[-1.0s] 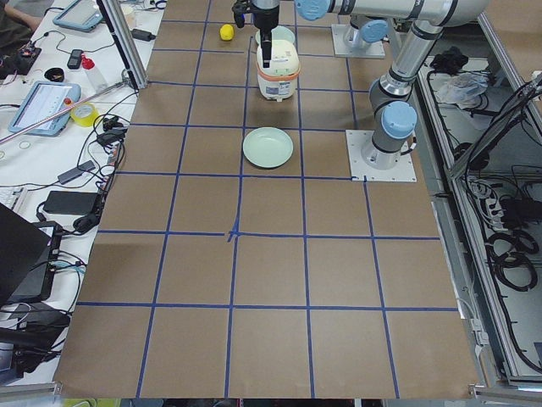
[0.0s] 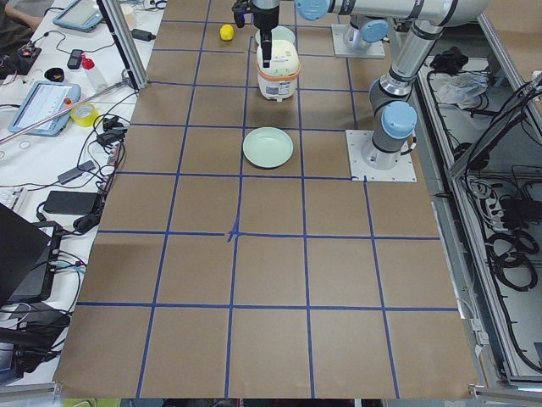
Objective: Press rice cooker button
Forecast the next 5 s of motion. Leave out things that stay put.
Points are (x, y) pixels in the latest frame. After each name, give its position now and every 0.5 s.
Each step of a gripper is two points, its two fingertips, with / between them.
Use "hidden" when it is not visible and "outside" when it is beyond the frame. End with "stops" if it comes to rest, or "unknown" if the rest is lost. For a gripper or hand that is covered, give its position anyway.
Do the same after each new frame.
white rice cooker lid: (279, 57) (279, 57) (279, 57) (279, 57) (279, 57) (279, 57) (279, 56) (281, 48) (287, 46) stops
right gripper: (270, 20)/(270, 19) (271, 23)/(271, 22) (272, 26)/(272, 25) (273, 32)/(273, 30) (274, 38)/(274, 37) (274, 41)/(274, 39) (274, 42)/(273, 40) (273, 35)/(273, 33) (271, 26)/(271, 24) (270, 21)/(270, 19) (270, 19)/(270, 17)

